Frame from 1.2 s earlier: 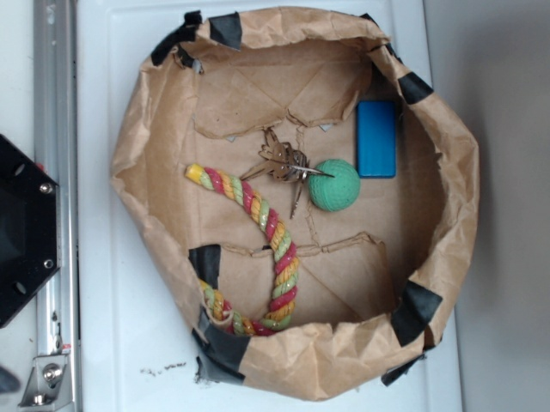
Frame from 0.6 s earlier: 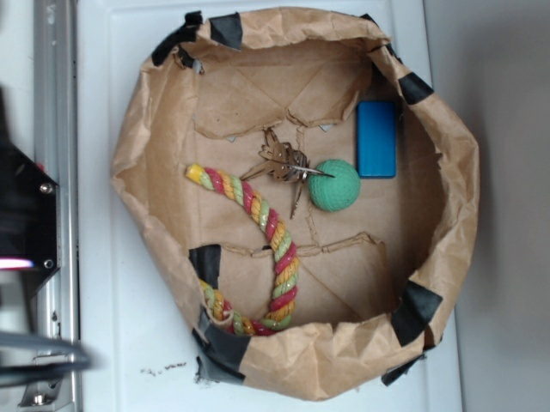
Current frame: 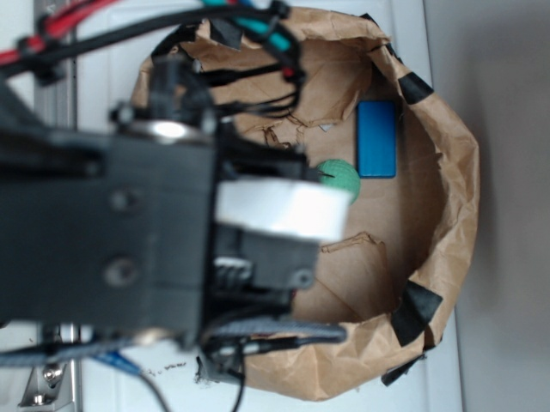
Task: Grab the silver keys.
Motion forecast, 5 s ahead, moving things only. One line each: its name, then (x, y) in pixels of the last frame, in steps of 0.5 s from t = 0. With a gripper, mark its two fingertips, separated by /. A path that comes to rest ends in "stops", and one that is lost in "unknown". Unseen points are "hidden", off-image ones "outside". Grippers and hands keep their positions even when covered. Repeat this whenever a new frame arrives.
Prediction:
robot's right gripper: (230, 197)/(238, 305) (286, 192)/(275, 296) (287, 192)/(276, 296) (321, 181)/(313, 271) (331, 161)/(318, 246) (327, 155)/(311, 235) (317, 169)/(306, 234) (307, 189)/(303, 214) (291, 194)/(289, 217) (247, 172)/(244, 199) (251, 181)/(248, 208)

